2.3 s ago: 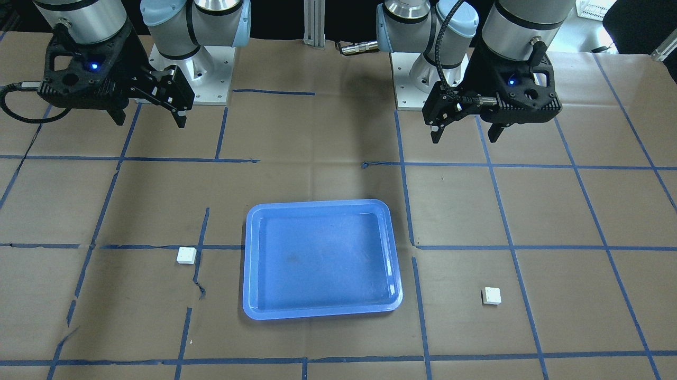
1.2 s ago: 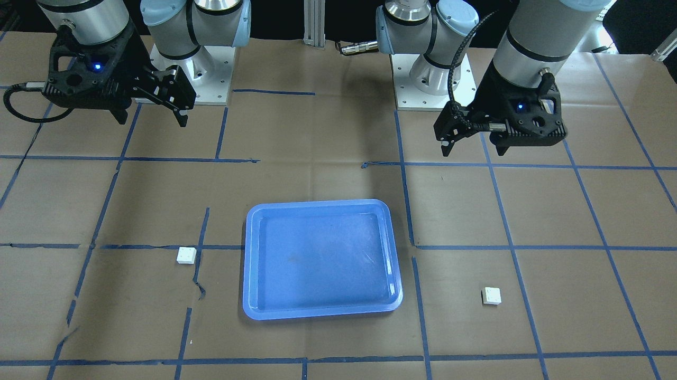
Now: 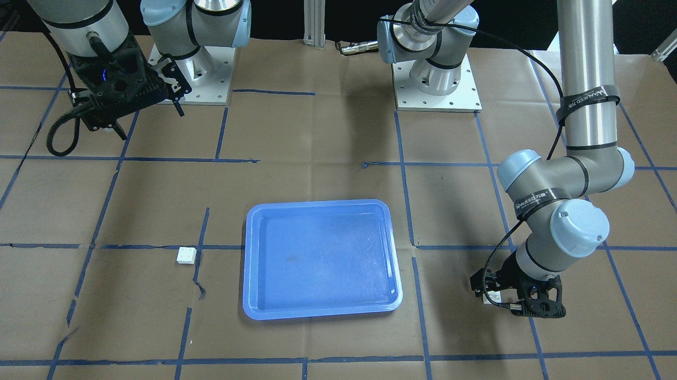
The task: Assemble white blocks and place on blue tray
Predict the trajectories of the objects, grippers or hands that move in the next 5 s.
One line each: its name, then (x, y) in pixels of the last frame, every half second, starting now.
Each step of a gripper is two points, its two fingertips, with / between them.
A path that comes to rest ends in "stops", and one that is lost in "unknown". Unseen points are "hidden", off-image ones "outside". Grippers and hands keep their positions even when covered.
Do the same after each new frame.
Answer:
small white block: (491, 296) (493, 299) (451, 286) (407, 272) (371, 261) hidden hidden hidden hidden hidden (330, 242)
robot's left gripper: (516, 295)/(477, 293) (508, 299)/(475, 297) (499, 300)/(484, 298) (450, 291)/(435, 285) (367, 267)/(360, 254) (344, 253)/(342, 239) (331, 251)/(331, 237) (326, 250)/(326, 237) (327, 250)/(326, 236) (329, 257)/(327, 228) (344, 229)/(338, 196)
robot's right gripper: (177, 115)/(127, 136) (145, 114)/(116, 155) (120, 128)/(105, 172) (139, 159)/(128, 203) (163, 197)/(152, 236) (178, 219)/(168, 254) (185, 231)/(174, 266) (188, 233)/(177, 268) (191, 236)/(181, 268) (189, 246)/(184, 264) (185, 253)/(180, 266)

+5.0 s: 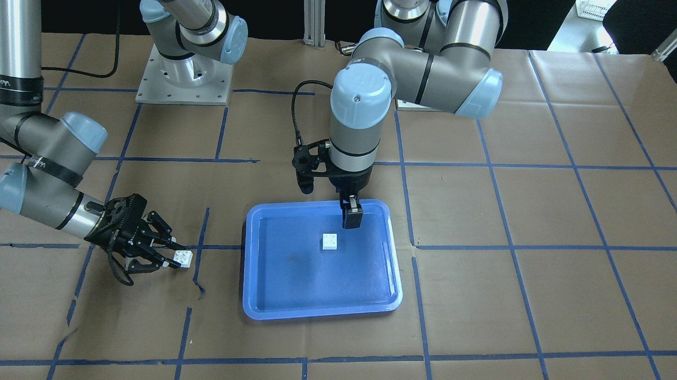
small white block: (183, 259) (212, 249) (240, 239) (270, 238) (299, 244) (309, 243) (314, 242) stops
robot's left gripper: (347, 226)/(341, 193) (405, 184)/(382, 152) (435, 163)/(390, 143) (449, 134)/(397, 126) (456, 127)/(402, 124) (462, 124)/(409, 125) stops
robot's right gripper: (184, 253)/(179, 267) (174, 248)/(169, 262) (225, 231)/(222, 245) (281, 229)/(280, 243) (304, 239)/(302, 253) (309, 237)/(308, 250) (314, 235)/(313, 247) stops

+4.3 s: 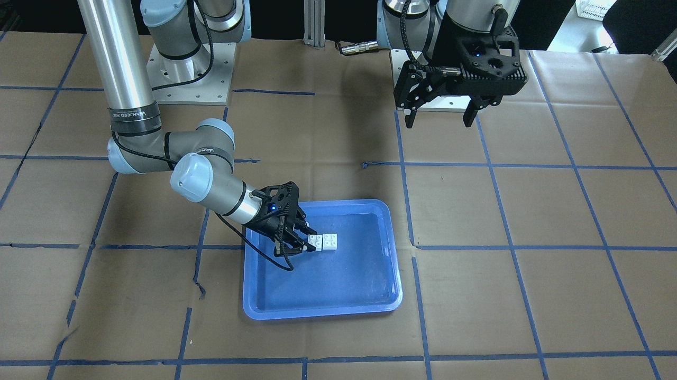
robot's right gripper: (315, 236)/(314, 249) (315, 236)/(314, 249) (315, 236)/(314, 249) (315, 235)/(313, 250) (315, 231)/(312, 253) (317, 230)/(314, 252) (320, 228)/(318, 250) (320, 226)/(316, 254) (308, 233)/(298, 271) (263, 208)/(241, 248) (212, 166)/(168, 195)

